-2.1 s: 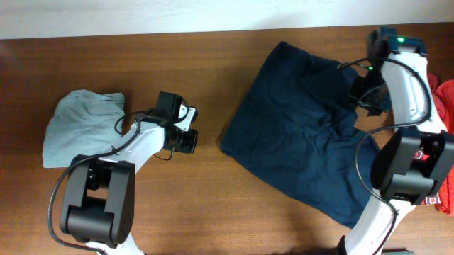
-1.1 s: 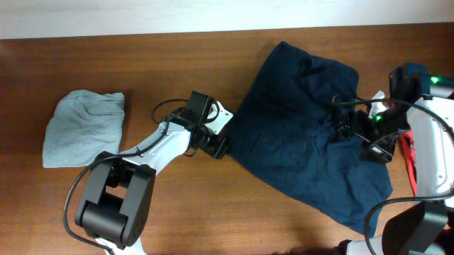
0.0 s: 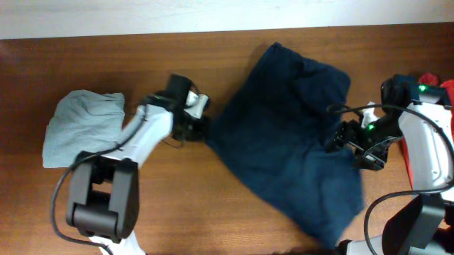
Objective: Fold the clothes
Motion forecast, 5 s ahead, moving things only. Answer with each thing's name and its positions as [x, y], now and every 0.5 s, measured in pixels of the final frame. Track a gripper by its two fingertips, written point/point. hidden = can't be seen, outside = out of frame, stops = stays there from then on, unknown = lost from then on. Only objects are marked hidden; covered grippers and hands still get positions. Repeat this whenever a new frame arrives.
navy blue shorts: [291, 137] [267, 143] [264, 133] [262, 129] [261, 127] [260, 122] [258, 115] [257, 116] [257, 116] [254, 118] [241, 123]
robot's left gripper: [206, 133]/[206, 133] [182, 131]/[182, 131] [182, 130]/[182, 130] [182, 128]/[182, 128] [182, 127]/[182, 127] [182, 127]/[182, 127] [182, 122]/[182, 122] [182, 121]/[182, 121] [182, 121]/[182, 121] [180, 117]/[180, 117] [123, 51]/[123, 51]
robot's right gripper: [328, 151]/[351, 165] [314, 200]/[324, 206] [329, 166]/[329, 166] [333, 162]/[349, 173] [308, 215]/[323, 226] [313, 202]/[313, 202] [316, 167]/[336, 180] [309, 163]/[324, 176] [311, 150]/[318, 157] [317, 148]/[317, 148] [398, 96]/[398, 96]

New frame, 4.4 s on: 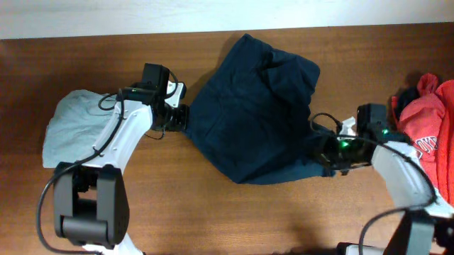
navy blue shorts: [257, 117] [243, 122] [230, 127] [250, 132] [278, 138] [261, 114] [245, 105] [240, 105] stops
robot's left gripper: [181, 121]/[181, 121] [137, 60]/[137, 60] [112, 66]/[112, 66] [158, 68]/[158, 68] [216, 94]/[216, 94] [158, 41]/[158, 41] [155, 29]/[182, 31] [108, 39]/[153, 42] [113, 78]/[151, 82] [151, 121]/[175, 125] [157, 130]/[179, 134]
robot's right gripper: [309, 154]/[309, 154] [385, 100]/[386, 100] [433, 103]/[434, 103] outside outside [408, 72]/[408, 72] [347, 52]/[360, 57] [368, 67]/[388, 73] [379, 106]/[419, 114] [305, 159]/[332, 165] [282, 163]/[297, 162]

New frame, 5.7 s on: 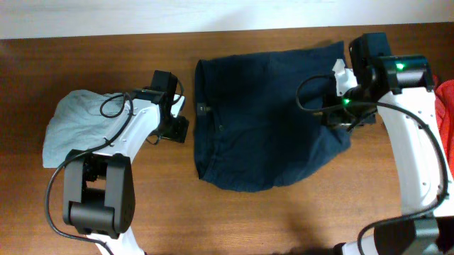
navy blue shorts: [268, 115] [277, 126] [277, 126] [272, 123] [250, 113] [228, 103] [231, 104] [237, 106] stops
robot's left gripper: [157, 130]/[180, 134] [160, 130]/[182, 134] [216, 113]/[227, 123] [210, 119]/[214, 121] [169, 115]/[175, 115] [169, 114]/[176, 115] [170, 115]/[177, 116] [178, 116]/[184, 118] [169, 115]/[184, 118] stops
robot's right gripper: [323, 122]/[332, 122] [354, 126]/[381, 136] [337, 138]/[361, 147] [334, 138]/[360, 148] [310, 143]/[335, 149] [306, 127]/[316, 128] [318, 145]/[318, 145] [314, 106]/[315, 106] [314, 132]/[332, 137] [310, 124]/[310, 124] [323, 127]/[343, 133]

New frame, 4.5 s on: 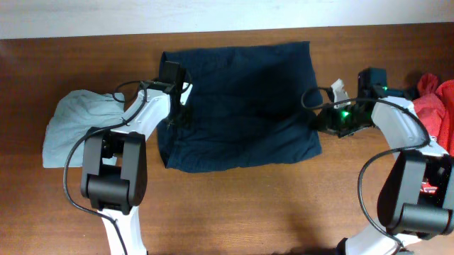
navy blue shorts: [238, 107] [239, 109] [239, 110] [244, 109] [249, 108] [251, 111] stops
robot's left gripper: [169, 115]/[184, 118] [168, 114]/[184, 117] [168, 114]/[184, 117] [170, 114]/[185, 117] [168, 114]/[183, 117] [165, 114]/[184, 118] [168, 115]/[185, 119] [172, 115]/[188, 118] [178, 119]/[196, 122] [184, 109]/[204, 111] [194, 105]/[194, 105]
robot's right gripper: [310, 127]/[311, 127] [323, 125]/[343, 131] [310, 143]/[326, 147] [322, 114]/[322, 114] [331, 146]/[346, 152] [329, 126]/[349, 138] [316, 145]/[316, 145] [339, 118]/[339, 118] [289, 147]/[289, 147] stops

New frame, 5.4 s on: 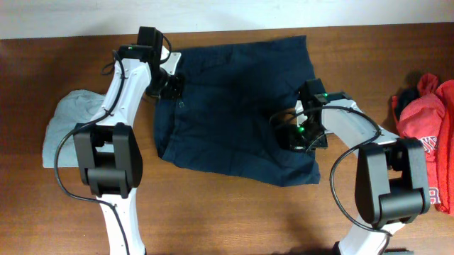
robot's left gripper: [179, 92]/[179, 92] [167, 90]/[182, 91] [170, 99]/[185, 100] [185, 97]/[185, 97] [166, 93]/[166, 93] [139, 95]/[161, 95] [170, 94]/[183, 95] [187, 112]/[197, 115] stops
robot's right gripper: [295, 150]/[295, 150] [304, 158]/[304, 158] [317, 159]/[317, 159] [317, 159]/[317, 159] [318, 160]/[318, 160] [318, 160]/[321, 161] [339, 156]/[346, 159] [314, 145]/[332, 155] [303, 129]/[304, 130] [311, 132]/[324, 148] [310, 133]/[319, 144]

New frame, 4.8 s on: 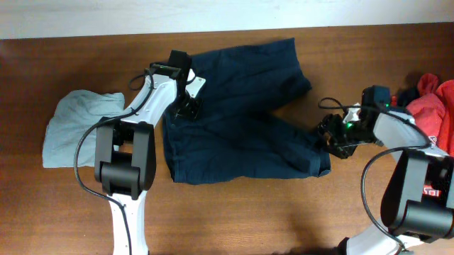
robot's left gripper: [187, 111]/[197, 114] [187, 111]/[197, 114] [188, 111]/[198, 114] [188, 111]/[198, 114] [188, 111]/[198, 114] [188, 111]/[198, 114] [188, 111]/[198, 114] [187, 111]/[198, 114] [187, 112]/[198, 115] [187, 112]/[198, 115] [178, 94]/[190, 98]
robot's right gripper: [310, 133]/[323, 148] [309, 124]/[310, 125] [324, 115]/[324, 117] [309, 139]/[314, 150] [293, 146]/[293, 146] [278, 124]/[279, 124] [315, 104]/[317, 106] [319, 121]/[325, 126] [305, 138]/[307, 139] [317, 144]/[317, 144] [337, 155]/[337, 155]

